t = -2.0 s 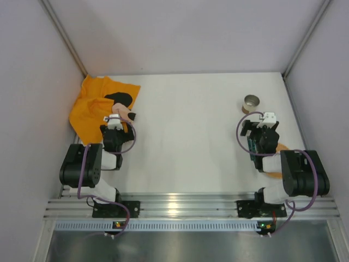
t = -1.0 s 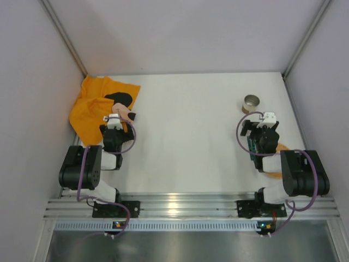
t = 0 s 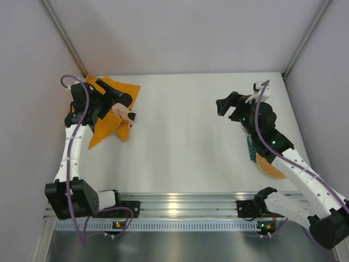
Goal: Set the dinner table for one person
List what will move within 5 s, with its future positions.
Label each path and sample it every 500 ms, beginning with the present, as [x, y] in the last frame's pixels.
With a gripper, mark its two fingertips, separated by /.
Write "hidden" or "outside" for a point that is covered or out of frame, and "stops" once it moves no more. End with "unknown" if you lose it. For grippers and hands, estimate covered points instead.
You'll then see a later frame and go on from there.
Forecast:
orange Mickey Mouse placemat: [103, 110] [103, 110] [103, 110] [103, 110] [107, 109] [135, 118] [165, 139] [165, 139] [165, 139] [165, 139] [169, 137]
robot's left gripper: [110, 107]/[121, 92] [115, 99]/[130, 90] [123, 96]/[138, 89] [123, 99]/[135, 94] [136, 96]/[136, 96] [169, 120]/[169, 120] [189, 144]/[200, 144] [138, 129]/[150, 125] [120, 143]/[128, 139] [115, 136]/[121, 134] [116, 129]/[122, 127]
robot's right gripper: [218, 100]/[237, 104] [218, 131]/[237, 134] [215, 135]/[234, 136] [211, 132]/[230, 133] [212, 132]/[231, 133] [219, 139]/[238, 141] [221, 148]/[239, 149] [206, 153]/[222, 153] [200, 151]/[200, 151] [208, 156]/[208, 156] [221, 158]/[221, 158]

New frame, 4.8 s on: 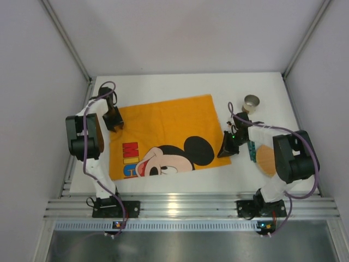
orange Mickey Mouse placemat: [167, 138] [172, 135] [177, 138] stops
metal cup: [250, 104] [250, 104] [250, 104] [250, 104] [250, 104] [250, 104] [250, 104] [250, 104] [251, 104] [241, 96] [224, 101]
robot's left gripper: [115, 131]/[121, 129] [124, 124]/[130, 121] [132, 125]/[138, 123] [124, 121]/[133, 118] [134, 113]/[151, 108] [132, 132]/[150, 127] [140, 137]/[158, 135] [141, 135]/[159, 133] [146, 133]/[163, 130] [149, 132]/[166, 130] [152, 128]/[169, 126]
robot's right gripper: [219, 156]/[219, 156] [225, 165]/[225, 165] [228, 168]/[228, 168] [229, 158]/[229, 158] [223, 116]/[240, 120] [239, 96]/[254, 105] [254, 93]/[268, 103] [253, 100]/[266, 109] [255, 104]/[263, 109] [254, 102]/[255, 103] [218, 104]/[218, 105]

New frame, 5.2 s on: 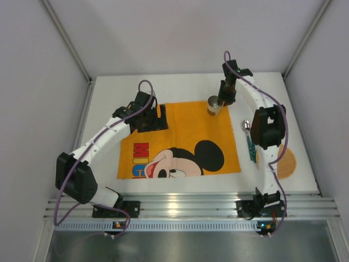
green-handled spoon: [249, 140] [249, 140] [249, 140] [249, 140] [250, 140] [251, 133] [251, 123] [227, 131] [219, 139] [214, 144] [215, 144]
robot's left gripper: [150, 130]/[167, 127] [150, 130]/[167, 128] [155, 131]/[171, 130] [154, 136]/[170, 135] [154, 137]/[170, 135] [155, 135]/[171, 134] [162, 129]/[177, 127] [162, 125]/[178, 123] [146, 132]/[163, 130] [138, 136]/[156, 134] [137, 136]/[155, 134]
robot's right gripper: [219, 105]/[223, 106] [219, 104]/[230, 107] [243, 133]/[251, 136] [243, 138]/[250, 140] [247, 138]/[256, 141] [250, 139]/[251, 139] [255, 117]/[256, 118] [226, 132]/[226, 132] [213, 143]/[214, 143] [210, 143]/[216, 142] [212, 138]/[227, 137]

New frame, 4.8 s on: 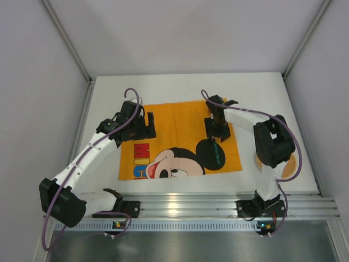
green-handled fork: hidden [258, 142] [258, 142] [258, 142] [258, 142] [255, 141] [254, 141] [248, 137] [238, 129] hidden hidden
robot's left gripper: [137, 136]/[155, 134] [142, 137]/[159, 135] [144, 137]/[161, 137] [143, 137]/[160, 136] [147, 130]/[163, 129] [147, 131]/[164, 130] [149, 130]/[165, 128] [161, 116]/[178, 117] [205, 117]/[220, 127] [211, 131]/[223, 142] [214, 138]/[218, 142]
robot's right gripper: [210, 142]/[221, 141] [237, 132]/[254, 136] [252, 140]/[266, 146] [254, 131]/[267, 137] [255, 134]/[262, 137] [257, 135]/[258, 135] [255, 137]/[257, 137] [249, 125]/[250, 125] [235, 118]/[235, 119] [231, 119]/[231, 119] [226, 119]/[227, 119]

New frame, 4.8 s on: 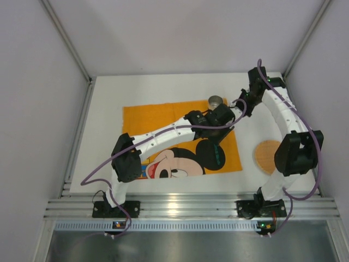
green-handled fork: hidden hidden hidden hidden [148, 135] [145, 141] [144, 143] stops
robot's left gripper: [216, 136]/[220, 140] [208, 139]/[209, 140] [202, 143]/[203, 144] [159, 145]/[161, 145] [149, 152]/[150, 152] [144, 156]/[145, 156] [139, 159]/[147, 157] [134, 154]/[149, 149] [142, 155]/[156, 149] [140, 157]/[154, 153] [138, 161]/[152, 157]
robot's right gripper: [230, 117]/[230, 118] [225, 121]/[225, 121] [218, 119]/[226, 124] [224, 114]/[237, 122] [230, 130]/[244, 138] [229, 137]/[243, 143] [226, 153]/[240, 160] [231, 148]/[246, 154] [250, 145]/[265, 150] [253, 145]/[265, 149] [266, 148]/[266, 148]

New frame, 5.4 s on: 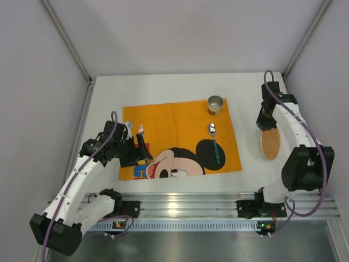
round woven plate: [270, 142] [252, 129] [205, 131] [181, 142] [175, 145] stops
robot's left gripper: [138, 164]/[152, 158] [139, 163]/[153, 158] [128, 161]/[145, 155] [119, 169]/[136, 162] [115, 171]/[133, 162] [113, 172]/[130, 163] [116, 165]/[135, 157] [106, 130]/[127, 127] [115, 137]/[133, 136] [113, 127]/[130, 125] [113, 131]/[129, 128]
robot's right gripper: [263, 130]/[264, 130] [258, 117]/[258, 117] [189, 125]/[190, 125] [172, 130]/[173, 130] [156, 147]/[157, 147] [155, 148]/[162, 146] [168, 116]/[185, 109] [203, 164]/[217, 154] [218, 160]/[235, 152] [219, 162]/[237, 155] [211, 157]/[230, 151]

